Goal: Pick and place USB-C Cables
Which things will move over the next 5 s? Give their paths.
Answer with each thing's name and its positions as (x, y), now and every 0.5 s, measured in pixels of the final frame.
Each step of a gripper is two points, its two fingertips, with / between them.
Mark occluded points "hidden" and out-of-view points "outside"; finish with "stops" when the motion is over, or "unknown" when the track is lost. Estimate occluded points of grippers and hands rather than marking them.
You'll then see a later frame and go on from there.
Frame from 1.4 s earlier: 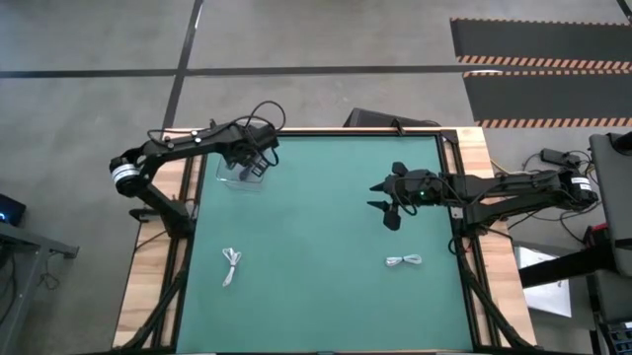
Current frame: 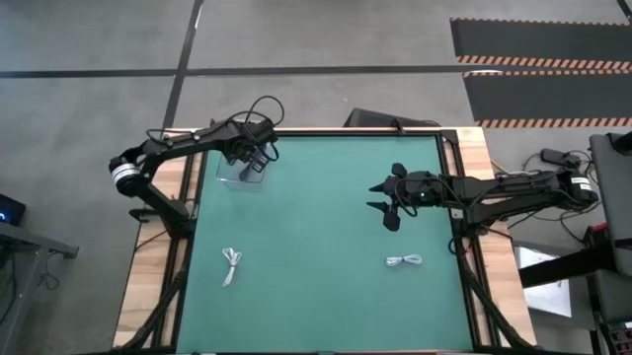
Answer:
robot's left gripper: (242, 149)/(242, 149) (241, 149)/(241, 150) (240, 150)/(241, 150) (241, 152)/(242, 153) (243, 156)/(243, 156) (244, 156)/(245, 156) (243, 158)/(244, 158) stops
robot's right gripper: (365, 202)/(367, 190) (365, 202)/(367, 190) (365, 202)/(367, 190) (365, 202)/(367, 190) (365, 202)/(367, 190) (365, 202)/(367, 190) (363, 198)/(364, 186) (360, 189)/(361, 181) (362, 194)/(362, 188) stops

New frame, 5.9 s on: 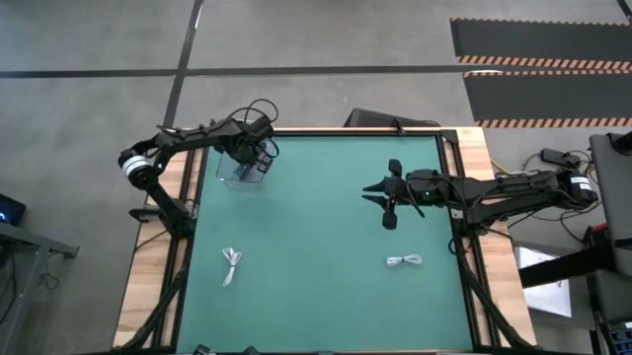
white coiled cable: (404, 260) (404, 260) (404, 260) (404, 260) (404, 260) (404, 260) (404, 260) (404, 260) (401, 258) (384, 252) (354, 250)
robot's left gripper: (247, 160)/(248, 160) (248, 159)/(249, 159) (247, 158)/(251, 160) (248, 153)/(255, 156) (273, 167)/(279, 174) (292, 190)/(295, 198) (292, 190)/(295, 198) (292, 190)/(295, 199) (293, 190)/(296, 198) (296, 191)/(299, 200) (306, 202)/(308, 212)
robot's right gripper: (362, 194)/(362, 190) (362, 194)/(362, 190) (362, 194)/(362, 190) (362, 194)/(362, 190) (363, 206)/(363, 202) (376, 254)/(376, 251) (399, 266)/(399, 264) (399, 271)/(400, 264) (399, 270)/(400, 266) (386, 262)/(386, 261) (352, 252)/(352, 251)

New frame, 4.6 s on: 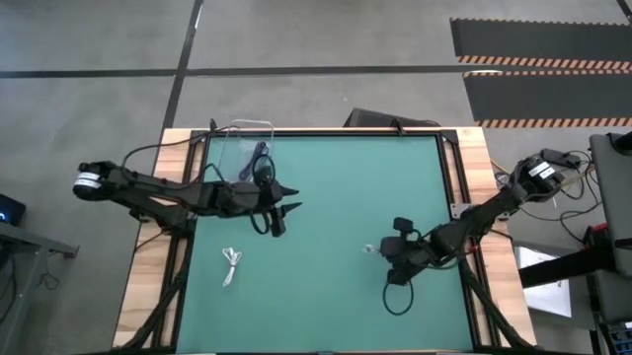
white coiled cable: (378, 250) (348, 250) (344, 235) (341, 233) (340, 232) (340, 231) (339, 230) (337, 230) (327, 221) (315, 211) (283, 172)
robot's left gripper: (299, 193)/(301, 202) (307, 207)/(308, 217) (317, 223)/(317, 234) (335, 232)/(334, 243) (340, 228)/(340, 239) (342, 231)/(343, 234) (343, 232)/(343, 234) (341, 231)/(341, 233) (334, 225)/(334, 226) (318, 210)/(318, 212) (288, 173)/(288, 174)
robot's right gripper: (379, 259)/(379, 258) (347, 252)/(347, 251) (341, 236)/(341, 235) (337, 232)/(337, 231) (337, 231)/(337, 231) (337, 232)/(336, 231) (337, 235)/(335, 227) (338, 236)/(336, 222) (348, 225)/(347, 211) (356, 214)/(357, 200) (357, 204)/(358, 190)

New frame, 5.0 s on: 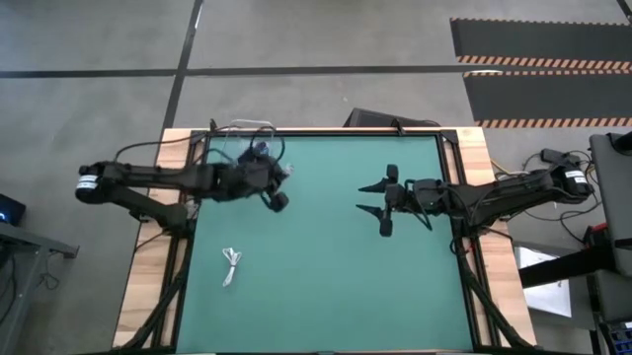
white coiled cable: (283, 172) hidden hidden hidden (241, 149) stops
robot's left gripper: (288, 173)/(288, 174) (261, 145)/(262, 146) (250, 137)/(251, 138) (244, 138)/(245, 139) (246, 140)/(247, 141) (247, 145)/(247, 146) (246, 148)/(248, 149) (246, 147)/(249, 150) (253, 145)/(256, 147) (271, 171)/(274, 174) (278, 216)/(280, 219)

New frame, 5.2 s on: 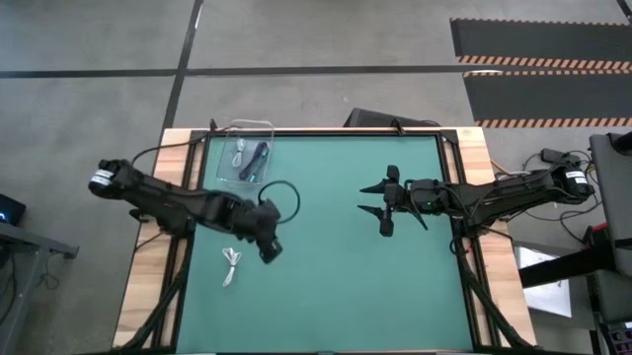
white coiled cable: (231, 266) (231, 266) (231, 266) (231, 266) (230, 266) (228, 265) (229, 265) (250, 264) (278, 244) hidden hidden
robot's left gripper: (275, 234)/(277, 237) (261, 264)/(263, 267) (235, 270)/(239, 272) (231, 267)/(234, 269) (230, 266)/(233, 268) (230, 266)/(233, 268) (231, 267)/(232, 267) (255, 269)/(256, 270) (284, 250)/(285, 251) (275, 204)/(275, 205) (259, 160)/(259, 161)

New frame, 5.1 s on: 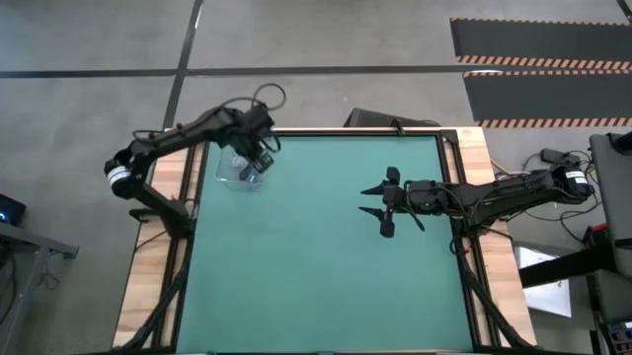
white coiled cable: hidden (246, 141) (247, 146) (248, 152) (248, 154) (248, 154) (248, 154) (248, 154) hidden (248, 154) (248, 154)
robot's left gripper: (255, 154)/(256, 155) (249, 143)/(250, 144) (252, 149)/(252, 150) (252, 151)/(253, 152) (252, 150)/(254, 152) (253, 151)/(255, 153) (252, 152)/(254, 154) (245, 147)/(252, 154) (262, 157)/(267, 165) (260, 188)/(260, 188) (255, 198)/(255, 198)
robot's right gripper: (359, 206)/(360, 193) (359, 207)/(360, 193) (359, 207)/(361, 193) (359, 207)/(361, 194) (359, 207)/(361, 194) (359, 207)/(361, 194) (359, 207)/(361, 194) (359, 207)/(361, 194) (362, 210)/(363, 197) (372, 210)/(373, 197) (389, 205)/(390, 192)

